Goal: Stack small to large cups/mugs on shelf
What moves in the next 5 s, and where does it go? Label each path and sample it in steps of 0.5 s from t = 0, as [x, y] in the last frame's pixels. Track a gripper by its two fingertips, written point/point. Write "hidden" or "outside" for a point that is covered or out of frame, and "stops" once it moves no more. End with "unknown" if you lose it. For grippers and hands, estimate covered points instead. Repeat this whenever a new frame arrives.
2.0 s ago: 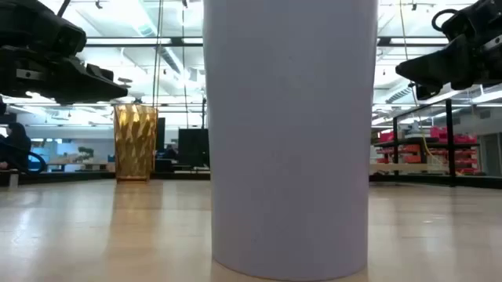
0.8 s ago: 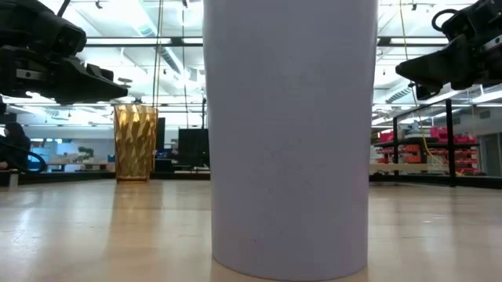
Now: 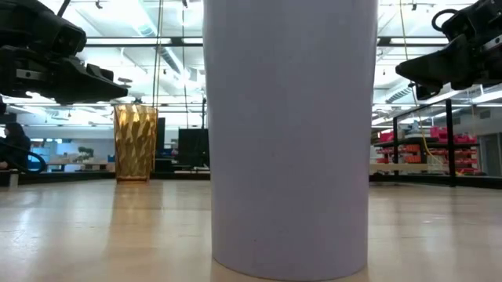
robot's left gripper: [126, 94]/[124, 94] [126, 94]/[124, 93] [132, 69]/[131, 67] outside outside outside [67, 18]/[66, 15] outside outside outside outside
robot's right gripper: [399, 70]/[396, 72] [399, 70]/[396, 73] [399, 70]/[396, 72] [398, 35]/[394, 40] [400, 17]/[396, 23] [400, 16]/[397, 22] [400, 17]/[396, 23] [398, 26]/[395, 32] [398, 27]/[395, 33] [398, 28]/[395, 34] [397, 38]/[394, 44]

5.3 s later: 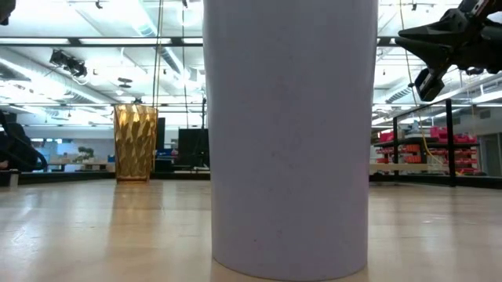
robot's left gripper: outside outside outside outside outside outside [281, 67]/[281, 67] [300, 115]/[300, 115] [301, 124]/[301, 124] [300, 136]/[300, 136] [301, 143]/[301, 142]
robot's right gripper: [397, 38]/[394, 44] [397, 39]/[394, 44] [397, 38]/[394, 44] [397, 38]/[394, 44] [397, 38]/[394, 44] [397, 33]/[394, 39] [397, 21]/[394, 27] [397, 23]/[394, 29] [397, 27]/[394, 33] stops

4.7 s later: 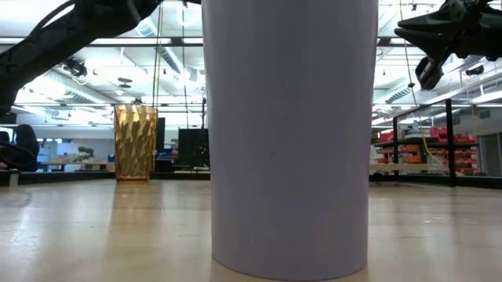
robot's left gripper: [299, 140]/[300, 140] [301, 143]/[303, 142] [301, 140]/[303, 137] [286, 110]/[289, 106] [239, 67]/[241, 62] [199, 62]/[200, 59] [136, 94]/[137, 92] [128, 118]/[128, 116] [131, 145]/[131, 144] [147, 141]/[148, 140] [149, 141]/[149, 140]
robot's right gripper: [396, 29]/[394, 34] [396, 33]/[393, 39] [396, 36]/[393, 42] [393, 27]/[390, 33] [394, 3]/[391, 9] outside outside [324, 41]/[325, 44] [318, 98]/[320, 100] [317, 115]/[322, 120] [318, 120]/[323, 124]

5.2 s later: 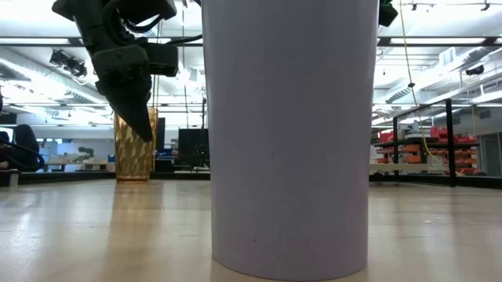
light blue plastic cup: hidden hidden hidden hidden hidden hidden hidden hidden hidden [373, 119] [377, 136]
robot's left gripper: [149, 141]/[149, 139] [151, 140]/[152, 139] [154, 139]/[154, 138] [154, 139]/[155, 138] [155, 138]/[156, 137] [155, 138]/[156, 137] [155, 138]/[156, 137] [157, 138]/[157, 137] [158, 138]/[158, 137] [160, 136]/[160, 136] [163, 135]/[163, 134]
robot's right gripper: [320, 123]/[325, 127] [320, 131]/[325, 135] [319, 141]/[323, 144] [313, 134]/[318, 138] [317, 137]/[318, 138] [316, 126]/[316, 126] [314, 65]/[314, 65] [347, 70]/[347, 70] [372, 90]/[372, 90] [386, 112]/[386, 112] [385, 124]/[385, 124]

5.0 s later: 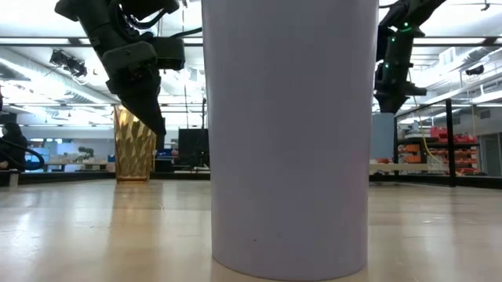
robot's left gripper: [163, 135]/[163, 134] [163, 135]/[163, 135] [163, 135]/[163, 135] [163, 135]/[163, 135] [163, 135]/[163, 135] [163, 135]/[163, 134] [167, 133]/[167, 132] [170, 130]/[170, 130] [177, 114]/[177, 113] [125, 87]/[122, 83] [119, 69]/[113, 60]
robot's right gripper: [385, 124]/[385, 124] [386, 124]/[386, 124] [386, 130]/[386, 130] [385, 131]/[388, 131] [382, 128]/[387, 129] [382, 114]/[388, 115] [378, 60]/[382, 66] [393, 17]/[396, 27] [419, 10]/[418, 27] outside/[485, 39] outside/[443, 8]

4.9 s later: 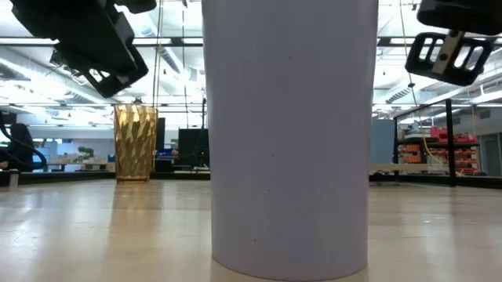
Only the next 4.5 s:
lavender plastic cup: [290, 133] [290, 133] [287, 132] [279, 130] [264, 116] [263, 121] [268, 117] [273, 112] [279, 122] [280, 132]
robot's left gripper: [125, 68]/[120, 61] [107, 33]/[94, 16] [132, 39]/[117, 17] [186, 15]/outside [204, 29]/[195, 10] [178, 77]/[169, 61] [207, 91]/[201, 77] [212, 117]/[208, 106] [238, 125]/[236, 117] [255, 139]/[255, 133]
robot's right gripper: outside/[445, 2] outside/[470, 46] [401, 50]/[389, 83] [386, 61]/[377, 91] [357, 77]/[352, 102] [354, 72]/[348, 97] [336, 97]/[333, 117] [330, 122]/[328, 138] [314, 148]/[315, 158] [306, 116]/[308, 125]

